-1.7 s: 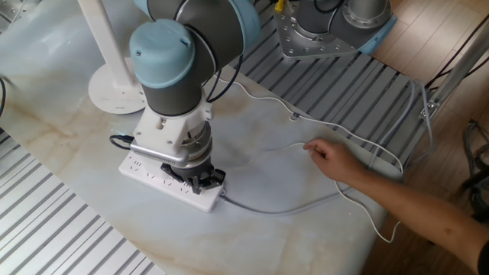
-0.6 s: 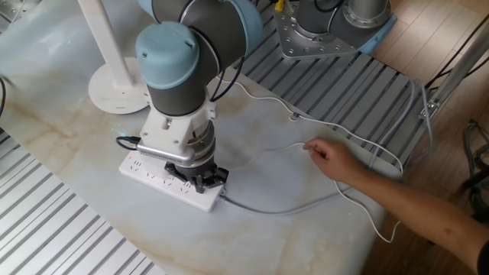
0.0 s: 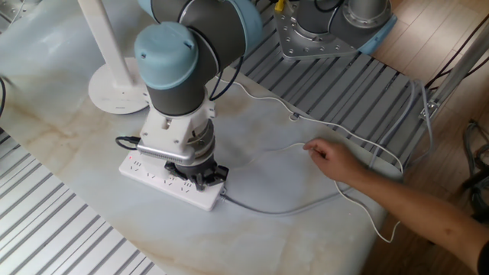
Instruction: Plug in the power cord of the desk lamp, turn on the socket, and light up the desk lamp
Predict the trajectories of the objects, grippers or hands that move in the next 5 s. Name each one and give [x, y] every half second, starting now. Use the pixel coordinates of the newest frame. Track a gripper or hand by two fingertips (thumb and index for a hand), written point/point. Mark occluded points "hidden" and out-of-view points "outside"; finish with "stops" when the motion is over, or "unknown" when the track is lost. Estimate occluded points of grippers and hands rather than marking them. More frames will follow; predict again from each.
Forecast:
thin white lamp cord: [338, 145] [334, 150] [329, 154] [325, 156] [321, 157] stops
human hand: [310, 151]/[304, 147] [316, 168]/[310, 161] [323, 185]/[315, 174] [309, 208]/[300, 196] [294, 228]/[284, 217] [293, 229]/[287, 222] stops
gripper: [202, 188]/[202, 188] [202, 184]/[202, 183] [198, 177]/[198, 177] [178, 157]/[178, 157] [150, 133]/[149, 133] [116, 122]/[116, 122] [93, 113]/[92, 113] [95, 101]/[95, 101] [100, 91]/[100, 91] stops

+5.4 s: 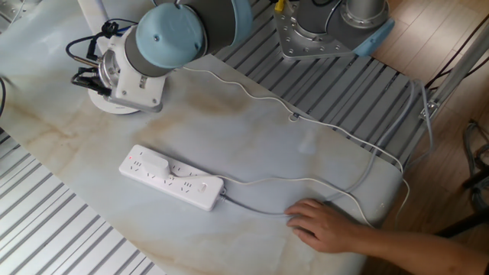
gripper: [105, 90]/[104, 90] [111, 79]/[110, 79] [116, 71]/[116, 71] [100, 74]/[100, 74] [87, 86]/[87, 85] [88, 89]/[87, 88] [91, 92]/[90, 91] [95, 94]/[95, 93] [98, 95]/[97, 95] [101, 94]/[100, 94] [105, 94]/[104, 94]

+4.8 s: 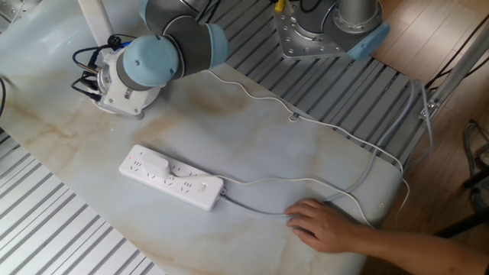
gripper: [105, 94]/[105, 94] [107, 95]/[106, 94] [108, 94]/[108, 94] [95, 85]/[94, 85] [94, 94]/[94, 94] [99, 98]/[98, 98] [104, 95]/[103, 94] [102, 93]/[102, 93] [103, 94]/[102, 94] [107, 96]/[107, 96] [114, 96]/[114, 96]

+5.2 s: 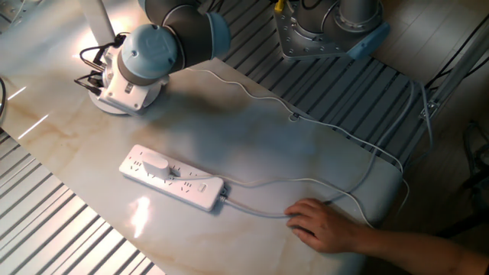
human hand: [293, 230]/[287, 223] [293, 230]/[287, 223] [293, 230]/[287, 223] [293, 230]/[287, 223] [293, 230]/[287, 223] [293, 230]/[287, 223] [293, 230]/[287, 223] [294, 230]/[287, 223] [294, 232]/[289, 226] [295, 240]/[291, 237] [293, 242]/[289, 239]
gripper: [116, 97]/[115, 97] [122, 99]/[122, 99] [130, 100]/[130, 100] [139, 102]/[139, 101] [146, 102]/[146, 102] [152, 99]/[152, 98] [162, 93]/[162, 93] [179, 99]/[178, 99] [186, 112]/[186, 112] [177, 112]/[176, 111] [170, 117]/[170, 117]

